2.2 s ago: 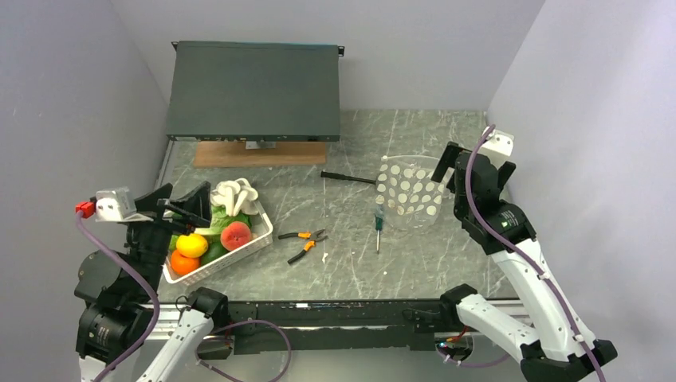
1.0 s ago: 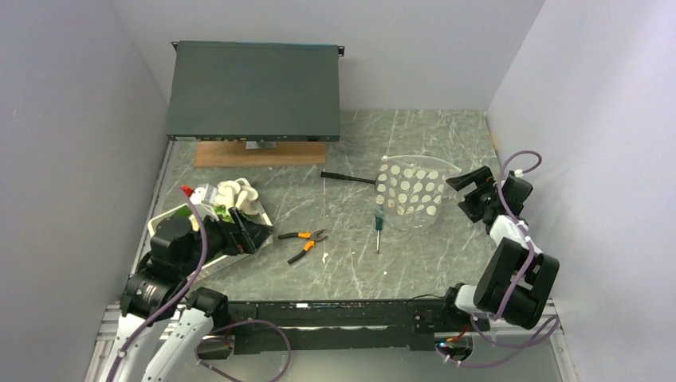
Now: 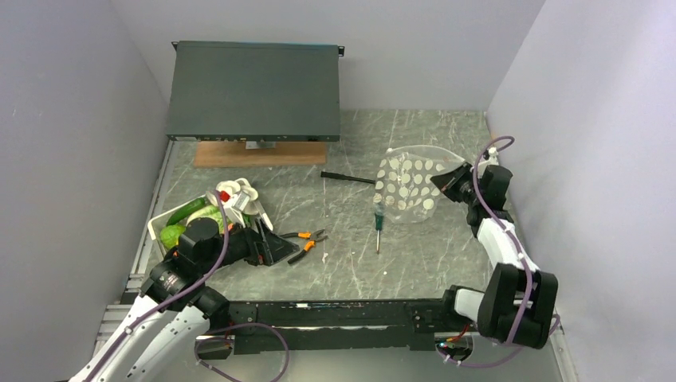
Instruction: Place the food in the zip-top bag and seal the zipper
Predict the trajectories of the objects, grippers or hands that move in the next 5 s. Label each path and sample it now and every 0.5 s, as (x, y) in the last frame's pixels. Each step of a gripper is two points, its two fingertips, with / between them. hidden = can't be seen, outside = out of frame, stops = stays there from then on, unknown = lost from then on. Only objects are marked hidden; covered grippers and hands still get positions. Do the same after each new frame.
clear polka-dot zip-top bag: (413, 183) (379, 182) (346, 199) (311, 217) (320, 217) (330, 216) (333, 214) (330, 218) (338, 227) (334, 224) (330, 219)
robot's left gripper: (282, 244)/(298, 246) (278, 243)/(295, 237) (269, 234)/(280, 217) (269, 224)/(274, 198) (277, 215)/(284, 189) (286, 216)/(291, 201) (295, 209)/(295, 209) (304, 215)/(304, 215) (313, 218)/(313, 218) stops
robot's right gripper: (431, 178)/(432, 179) (400, 179)/(401, 179) (368, 200)/(368, 200) (338, 217)/(338, 217) (340, 213)/(340, 212) (338, 216)/(338, 215) (332, 220)/(346, 203) (340, 235)/(366, 207) (317, 209)/(352, 200) (327, 205)/(358, 203) (340, 207)/(342, 206)

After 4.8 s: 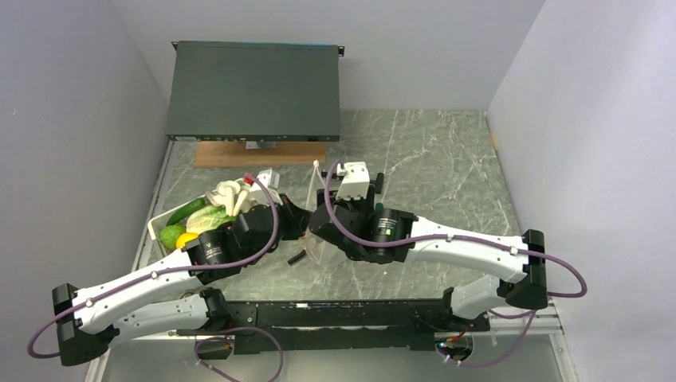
clear polka-dot zip-top bag: (330, 219) (331, 218) (334, 222) (338, 226) (339, 228) stops
red-orange peach: hidden (236, 236) hidden hidden hidden hidden hidden hidden hidden (291, 215) (307, 225)
robot's left gripper: (312, 213)/(312, 213) (303, 224)/(308, 223) (306, 229)/(328, 231) (239, 247)/(271, 241) (216, 246)/(250, 234) (223, 240)/(253, 225) (225, 245)/(253, 230) (224, 246)/(249, 231) (226, 232)/(248, 221) (298, 213)/(308, 218) (323, 216)/(336, 221)
robot's right gripper: (325, 207)/(353, 205) (347, 205)/(347, 205) (361, 207)/(361, 207) (348, 213)/(348, 213) (349, 218)/(349, 218) (348, 219)/(349, 218) stops

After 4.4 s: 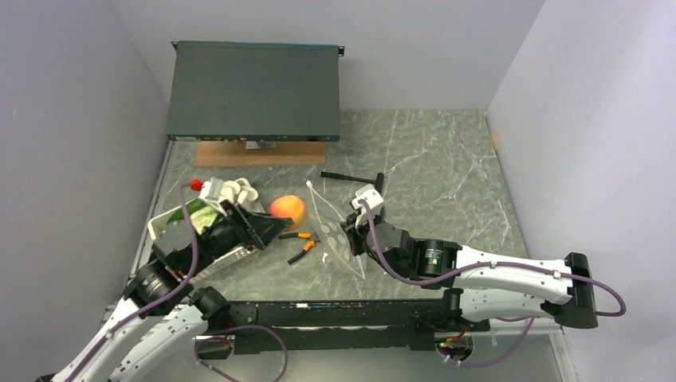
red-orange peach: (287, 212) (303, 222) (319, 232) (337, 242) (358, 245) (354, 246) (353, 247) (352, 248) (349, 250) stops
robot's left gripper: (279, 216)/(291, 219) (326, 214)/(337, 219) (314, 231)/(329, 235) (316, 242)/(335, 248) (310, 237)/(331, 245) (286, 232)/(307, 238) (229, 247)/(260, 236) (215, 238)/(248, 225) (221, 205)/(250, 200) (225, 200)/(256, 203) (221, 208)/(248, 210)

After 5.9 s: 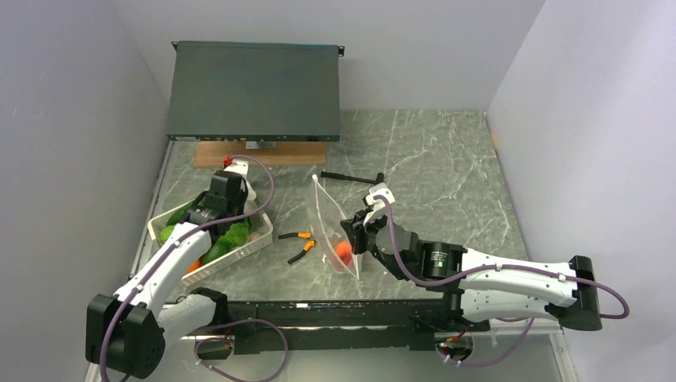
clear polka-dot zip-top bag: (334, 227) (333, 228) (331, 229) (330, 232) (328, 237) (324, 240) (323, 245) (323, 244) (327, 244) stops
white oyster mushroom cluster: (237, 198) (255, 206) (274, 213) (294, 222) (308, 237) (309, 242) (315, 248) (319, 249) (328, 249) (336, 249) (335, 248)
robot's left gripper: (228, 208)/(235, 209) (218, 203)/(226, 203) (250, 228)/(256, 230) (294, 235)/(297, 238) (294, 245)/(299, 248) (291, 245)/(296, 250) (286, 249)/(301, 262) (260, 234)/(280, 240) (233, 246)/(257, 238) (216, 236)/(247, 220) (182, 248)/(209, 224)
robot's right gripper: (342, 221)/(342, 221) (340, 219)/(341, 219) (336, 220)/(336, 220) (328, 221)/(328, 220) (327, 219)/(327, 219) (315, 225)/(316, 224) (312, 224)/(313, 223) (316, 222)/(316, 222) (331, 215)/(331, 214) (337, 216)/(337, 216) (335, 219)/(335, 219)

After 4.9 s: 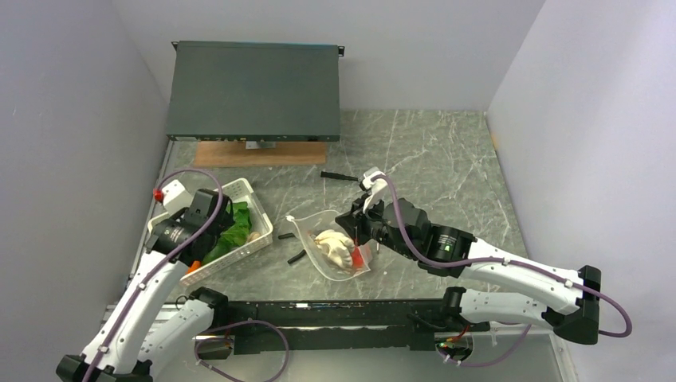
yellow lemon: hidden hidden hidden hidden hidden hidden hidden hidden hidden (284, 214) (328, 245)
robot's left gripper: (191, 243)/(219, 221) (170, 251)/(194, 224) (175, 259)/(196, 233) (175, 256)/(190, 233) (177, 260)/(192, 237) (174, 261)/(192, 234) (171, 252)/(193, 225) (180, 253)/(194, 235) (197, 216)/(215, 203) (296, 216)/(303, 228) (328, 237)/(340, 247)

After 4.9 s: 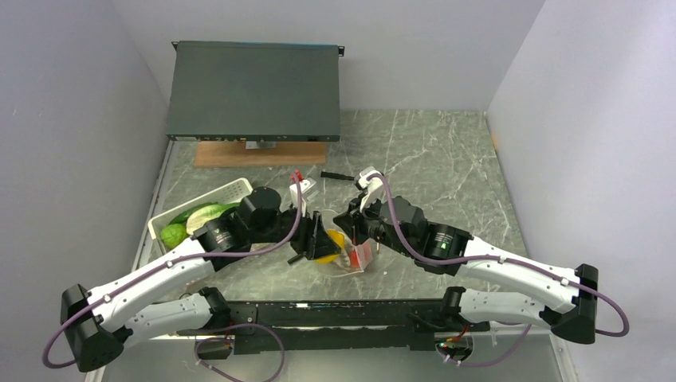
yellow lemon: (328, 246) (325, 240) (336, 260) stops
small beige garlic bulb: hidden hidden hidden hidden hidden (252, 236) (250, 233) (248, 230) (244, 225) (272, 211) (296, 211)
robot's left gripper: (328, 238)/(339, 249) (320, 231)/(336, 241) (314, 222)/(335, 235) (248, 211)/(273, 207) (226, 234)/(254, 221) (234, 232)/(254, 221) (244, 235)/(260, 227) (249, 241)/(260, 235) (235, 226)/(246, 218) (254, 210)/(264, 206) (315, 231)/(320, 236)

